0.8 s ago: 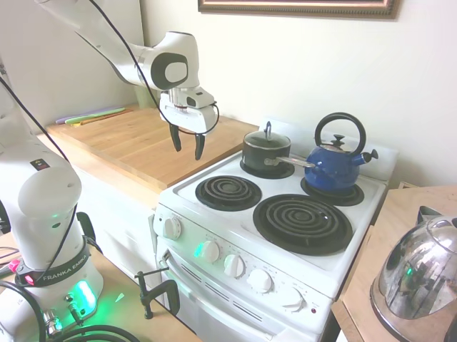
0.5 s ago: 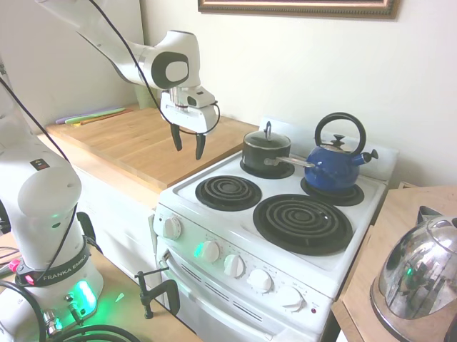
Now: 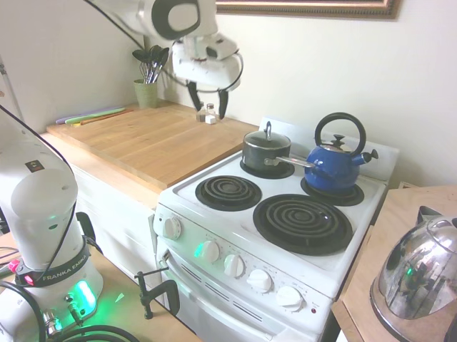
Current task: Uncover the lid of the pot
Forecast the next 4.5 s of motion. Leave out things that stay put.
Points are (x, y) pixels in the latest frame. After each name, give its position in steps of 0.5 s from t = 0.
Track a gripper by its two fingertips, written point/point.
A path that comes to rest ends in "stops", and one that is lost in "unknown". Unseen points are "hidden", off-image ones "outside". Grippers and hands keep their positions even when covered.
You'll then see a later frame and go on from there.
glass pot lid: (267, 138) (267, 138) (267, 138) (267, 138) (267, 138) (266, 133) (243, 125) (197, 129) (192, 139) (194, 140)
robot gripper: (199, 111)/(221, 119) (237, 108)/(262, 116) (255, 119)/(278, 128) (262, 126)/(274, 132) (264, 128)/(271, 132) (264, 123)/(267, 125) (239, 112)/(244, 114) (194, 118)/(198, 119) (191, 130)/(195, 131) (191, 131)/(198, 133)

